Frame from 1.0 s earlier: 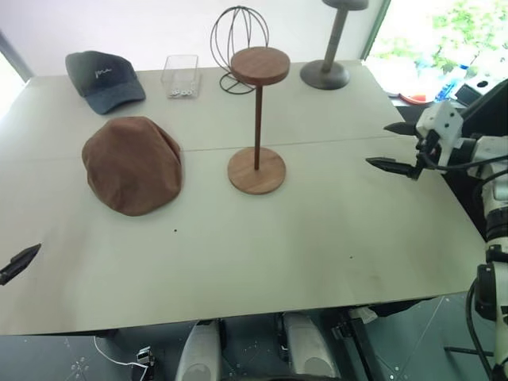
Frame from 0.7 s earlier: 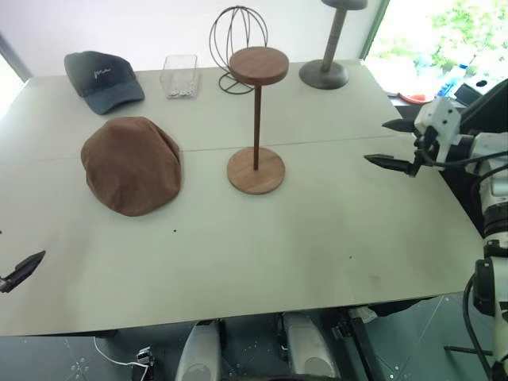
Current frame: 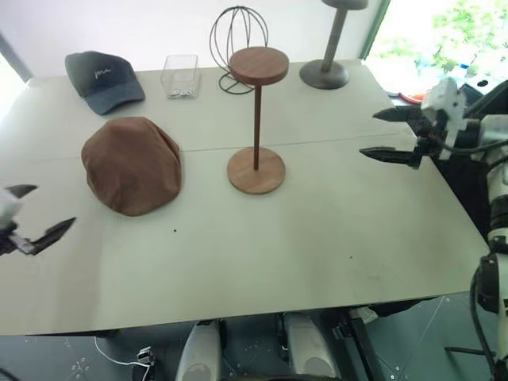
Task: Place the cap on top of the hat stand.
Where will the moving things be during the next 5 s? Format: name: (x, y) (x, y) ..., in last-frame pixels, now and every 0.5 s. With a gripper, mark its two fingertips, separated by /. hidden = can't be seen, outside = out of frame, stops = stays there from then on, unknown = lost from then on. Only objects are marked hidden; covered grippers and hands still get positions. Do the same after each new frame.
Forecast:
brown flat cap: (132, 166) (138, 164) (144, 160) (148, 156) (143, 148) (209, 51) (266, 27) (280, 76) (278, 95) (278, 95) (271, 94)
left gripper: (38, 187)/(76, 217) (131, 180)/(149, 215) (150, 171)/(155, 197) (154, 161)/(156, 178) (141, 154)/(144, 162) (170, 51)/(173, 55) (213, 21)/(215, 23) (243, 72)/(241, 77) (235, 67)/(243, 122) (171, 64)/(192, 106) (152, 110)/(148, 144)
right gripper: (372, 116)/(359, 150) (336, 155)/(336, 204) (335, 150)/(327, 199) (336, 140)/(325, 187) (340, 129)/(327, 174) (382, 92)/(361, 138) (404, 75)/(379, 120) (397, 77)/(373, 121) (388, 83)/(366, 125) (367, 102)/(348, 149) (306, 103)/(281, 158)

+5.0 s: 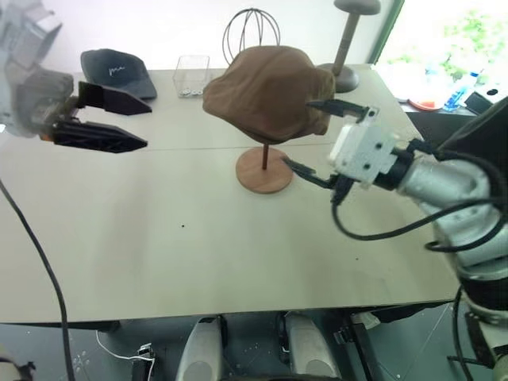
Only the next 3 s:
brown flat cap: (271, 94) (268, 94) (265, 90) (261, 83) (259, 86) (263, 102) (259, 103)
left gripper: (152, 110)/(148, 144) (157, 100)/(154, 134) (142, 88)/(142, 119) (115, 68)/(121, 97) (91, 54)/(103, 81) (84, 50)/(98, 76) (102, 52)/(113, 79)
right gripper: (306, 103)/(281, 158) (273, 93)/(251, 140) (265, 88)/(251, 125) (270, 82)/(265, 110) (275, 89)/(275, 110) (278, 102)/(270, 153) (330, 156)/(323, 194)

